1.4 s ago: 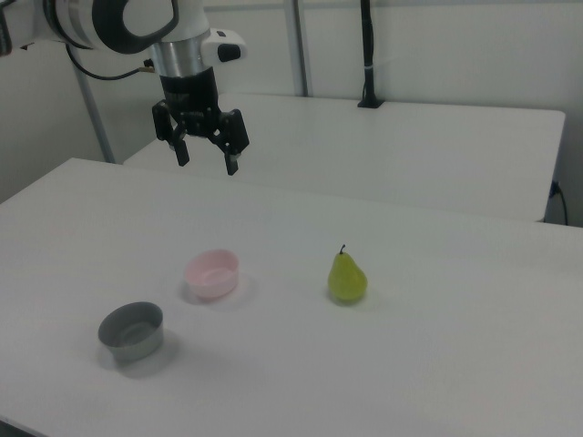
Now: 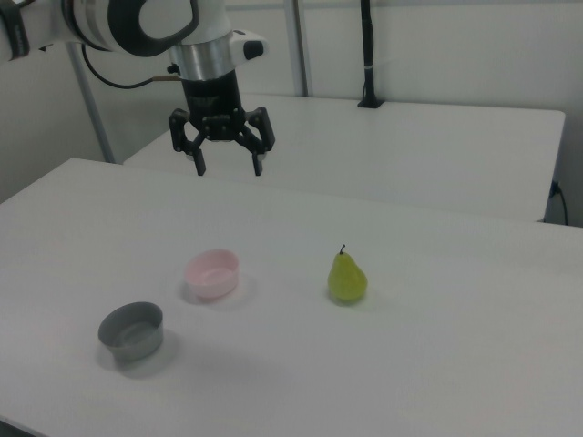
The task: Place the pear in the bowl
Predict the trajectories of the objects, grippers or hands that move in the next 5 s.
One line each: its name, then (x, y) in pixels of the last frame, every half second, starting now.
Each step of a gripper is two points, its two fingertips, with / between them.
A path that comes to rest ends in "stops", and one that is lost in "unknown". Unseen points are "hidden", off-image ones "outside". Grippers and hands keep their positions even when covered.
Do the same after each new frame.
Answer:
green pear: (347, 278) (347, 278) (347, 278) (347, 278) (347, 278) (339, 260) (327, 236) (279, 221) (231, 205) (193, 198) (202, 228)
gripper: (257, 173)/(205, 173) (321, 188)/(270, 194) (357, 226)/(311, 230) (366, 257)/(323, 261) (366, 281)/(329, 285) (365, 280)/(331, 283) (343, 242)/(309, 244) (281, 204)/(245, 202) (221, 177)/(184, 175) (208, 208)/(175, 206) (216, 237)/(185, 235)

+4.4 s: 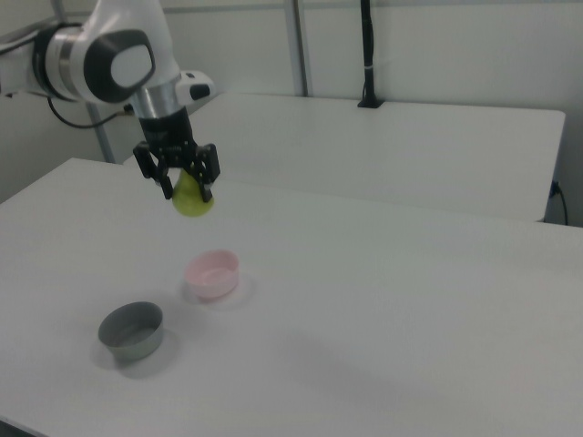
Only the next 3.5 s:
green pear: (191, 192) (201, 225) (204, 243) (208, 254) (212, 265) stops
gripper: (206, 199)/(173, 197) (215, 234)/(184, 232) (217, 251)/(187, 249) (222, 264)/(192, 263) (229, 263)/(192, 263) (228, 233)/(190, 231) (229, 199)/(189, 194) (225, 189)/(184, 180)

